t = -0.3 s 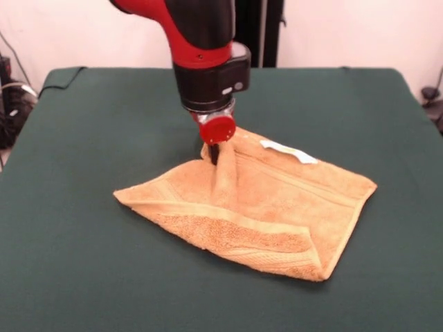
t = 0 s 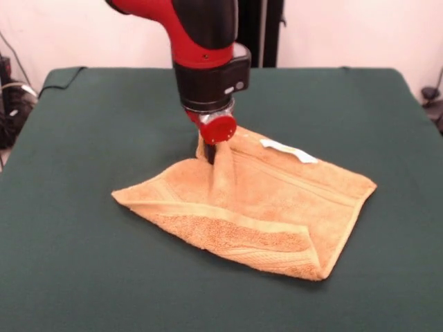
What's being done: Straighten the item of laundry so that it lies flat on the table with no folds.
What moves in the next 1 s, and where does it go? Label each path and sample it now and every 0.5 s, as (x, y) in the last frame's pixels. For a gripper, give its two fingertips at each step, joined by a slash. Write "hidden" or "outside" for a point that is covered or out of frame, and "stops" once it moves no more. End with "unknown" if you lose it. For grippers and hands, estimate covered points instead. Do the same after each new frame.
orange towel: (255, 204) (244, 195) (209, 179)
gripper: (211, 162)/(211, 162) (186, 158)/(186, 158) (149, 152)/(149, 152)

